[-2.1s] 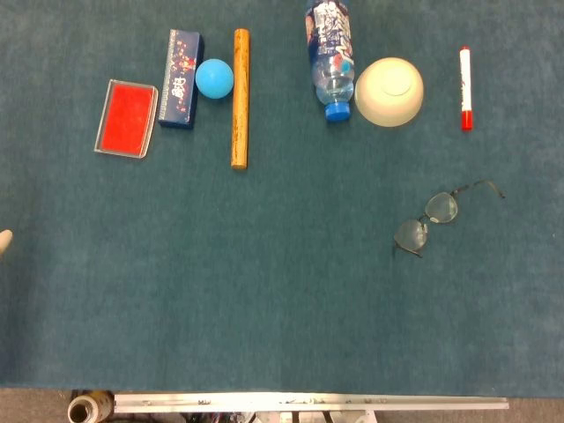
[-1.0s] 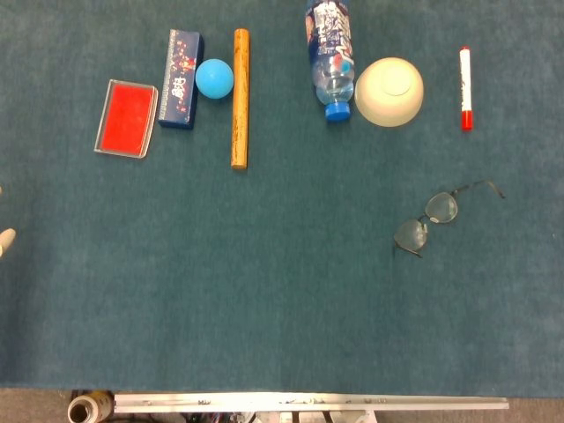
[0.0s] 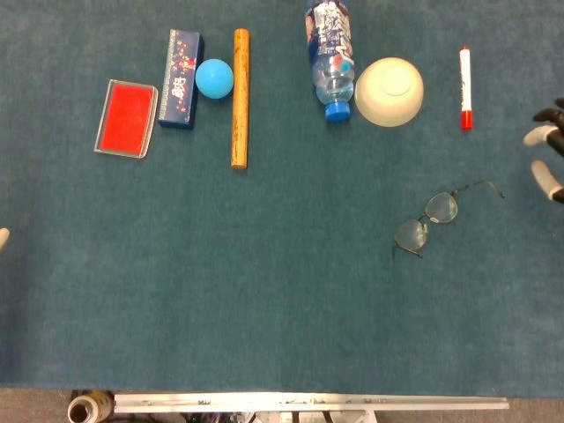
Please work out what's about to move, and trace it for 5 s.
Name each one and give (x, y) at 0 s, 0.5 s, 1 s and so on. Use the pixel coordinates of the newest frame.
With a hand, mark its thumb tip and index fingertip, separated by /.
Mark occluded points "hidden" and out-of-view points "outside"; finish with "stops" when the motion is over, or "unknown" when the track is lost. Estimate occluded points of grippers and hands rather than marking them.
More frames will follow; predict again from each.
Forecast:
right robot hand: (535, 164)/(526, 142) (507, 176)/(496, 156) (480, 186)/(468, 167) (464, 195)/(451, 175) (471, 189)/(458, 170) (479, 183)/(467, 164) (461, 192)/(448, 174) (454, 197)/(443, 179) (449, 207)/(437, 185) (449, 206)/(436, 182) (440, 201)/(427, 176)

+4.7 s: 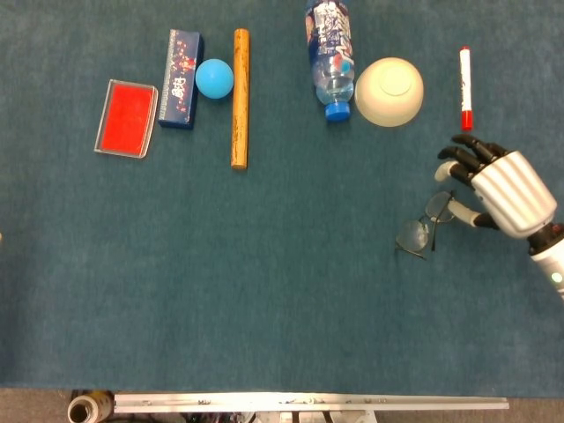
right robot hand: (450, 203)/(438, 179) (433, 200)/(420, 174) (431, 204)/(419, 179) (430, 208)/(418, 182) (430, 206)/(417, 180) (426, 204)/(414, 177) (408, 224)/(394, 199) (396, 243)/(378, 219) (400, 241)/(382, 219) (413, 234)/(395, 212) (430, 225)/(413, 201)

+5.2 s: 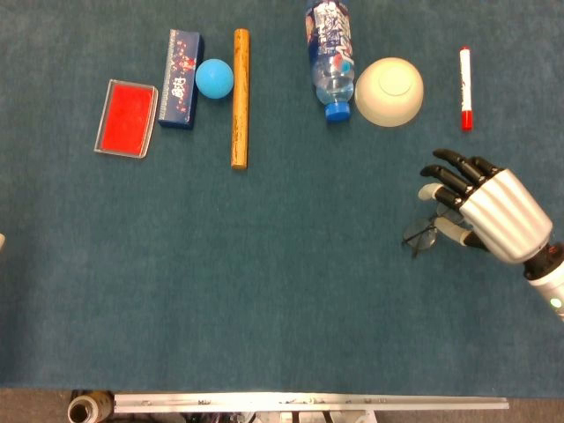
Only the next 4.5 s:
left robot hand: (2, 236)/(0, 194) (2, 236)/(0, 194) (1, 236)/(0, 194) (1, 236)/(0, 194) (2, 237)/(0, 195) (2, 237)/(0, 195) (2, 237)/(0, 195) (3, 237)/(0, 194) (9, 234)/(0, 192) (13, 233)/(1, 191)
right robot hand: (437, 221)/(421, 197) (447, 218)/(434, 193) (458, 216)/(442, 191) (463, 219)/(447, 194) (460, 215)/(445, 191) (450, 216)/(434, 191) (444, 211)/(430, 186) (463, 208)/(449, 182) (530, 199)/(519, 167) outside

